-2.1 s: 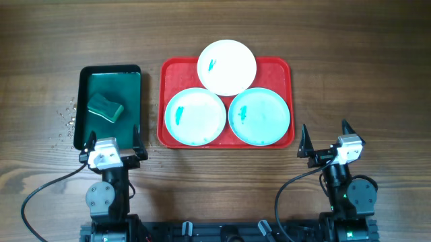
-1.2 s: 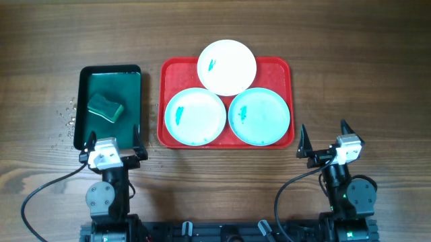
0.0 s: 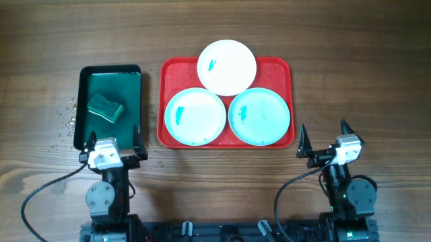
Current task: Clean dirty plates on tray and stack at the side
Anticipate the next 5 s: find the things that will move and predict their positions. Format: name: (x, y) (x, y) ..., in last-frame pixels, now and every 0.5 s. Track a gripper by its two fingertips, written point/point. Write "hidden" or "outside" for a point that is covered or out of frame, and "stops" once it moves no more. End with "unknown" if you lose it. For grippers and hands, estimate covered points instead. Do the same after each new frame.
robot's left gripper: (96, 131)/(133, 126) (96, 131)/(133, 126) (96, 131)/(133, 126) (96, 131)/(133, 126) (96, 131)/(133, 126) (111, 127)/(147, 127) (142, 121)/(171, 141) (133, 110)/(163, 117) (132, 85)/(161, 81) (90, 105)/(112, 78) (96, 108)/(114, 84)

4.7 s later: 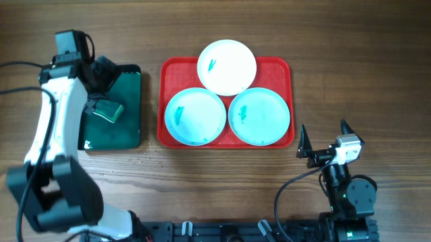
green sponge: (106, 108) (106, 108) (107, 109) (108, 109) (111, 110) (116, 107) stops
robot's left gripper: (94, 100)/(115, 74) (90, 110)/(108, 85) (90, 113)/(106, 91) (98, 104)/(99, 103) (111, 113)/(115, 107) (120, 123)/(130, 106) (105, 117)/(122, 92) (103, 99)/(104, 98) (115, 109)/(116, 109) (126, 117)/(127, 115) (98, 113)/(115, 89)

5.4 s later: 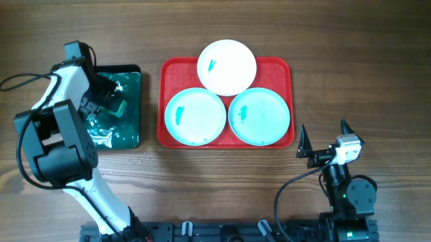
green sponge: (112, 106) (117, 107) (118, 108) (116, 109) (117, 112) (119, 112) (116, 110) (109, 100) (101, 91) (96, 82) (96, 79)
robot's left gripper: (98, 112)/(112, 92) (117, 114)/(128, 96) (120, 117)/(130, 102) (108, 109)/(114, 100) (105, 117)/(118, 99) (113, 117)/(124, 101) (115, 110)/(115, 110) (98, 86)/(98, 86) (113, 102)/(113, 102) (102, 81)/(102, 81) (101, 79)/(101, 79)

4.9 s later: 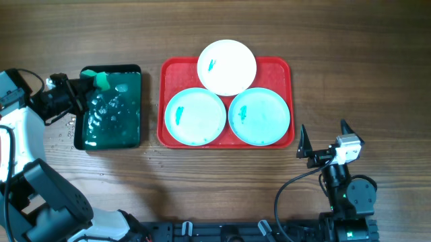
green sponge: (96, 79) (98, 79) (99, 80) (101, 82) (166, 101) (199, 118) stops
robot's left gripper: (101, 79)/(101, 79) (100, 79)/(100, 79) (101, 77)/(101, 77) (93, 75)/(93, 75) (173, 104)/(173, 104) (194, 118)/(202, 117) (165, 89)/(200, 85) (162, 122)/(196, 118) (164, 122)/(198, 119) (165, 122)/(199, 116) (165, 121)/(199, 115)
robot's right gripper: (303, 125)/(340, 120) (303, 125)/(340, 120) (303, 125)/(340, 120) (303, 125)/(340, 120) (303, 125)/(340, 120) (303, 125)/(340, 120) (303, 125)/(340, 120) (301, 125)/(338, 119) (294, 140)/(303, 127) (275, 81)/(297, 86) (226, 92)/(236, 91)

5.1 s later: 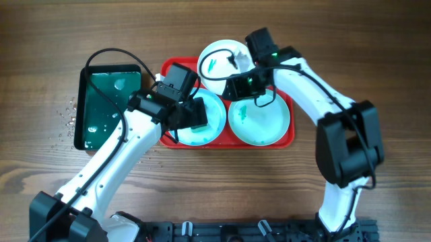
green sponge: (199, 116) (199, 116) (199, 116) (199, 116) (198, 115) (198, 115) (198, 115) (197, 114) (185, 114) stops
robot's left gripper: (166, 121)/(199, 114) (166, 120)/(200, 113) (167, 120)/(199, 113) (185, 120)/(204, 116) (192, 115)/(206, 111) (182, 114)/(196, 109) (194, 117)/(205, 113) (192, 113)/(196, 111) (175, 112)/(175, 112) (184, 107)/(184, 107) (183, 118)/(183, 118)
robot's right gripper: (224, 97)/(234, 96) (220, 100)/(228, 97) (217, 104)/(225, 102) (222, 105)/(224, 105) (223, 106)/(225, 106) (223, 108)/(225, 107) stops

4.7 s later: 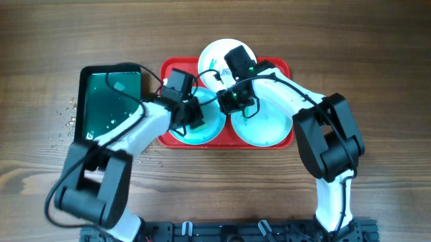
green sponge: (195, 115) (182, 112) (153, 114) (121, 122) (121, 127) (122, 129) (123, 129) stops
light blue plate: (195, 116) (196, 116) (200, 111) (203, 87) (198, 77) (218, 76) (319, 69) (335, 77) stops
robot's left gripper: (194, 115)/(194, 115) (169, 118)/(169, 118) (154, 96)/(154, 96) (108, 116)/(108, 116) (109, 120)/(109, 119) (109, 120)/(109, 120) (109, 121)/(109, 121) (112, 121)/(112, 121) stops
robot's right gripper: (223, 110)/(224, 109) (223, 110)/(224, 109) (222, 109)/(222, 109) (237, 71)/(237, 71) (205, 63)/(205, 63) (224, 69)/(224, 69) (369, 77)/(369, 77) (357, 80)/(368, 89) (262, 57)/(280, 58) (252, 67)/(263, 71) (240, 78)/(246, 80)

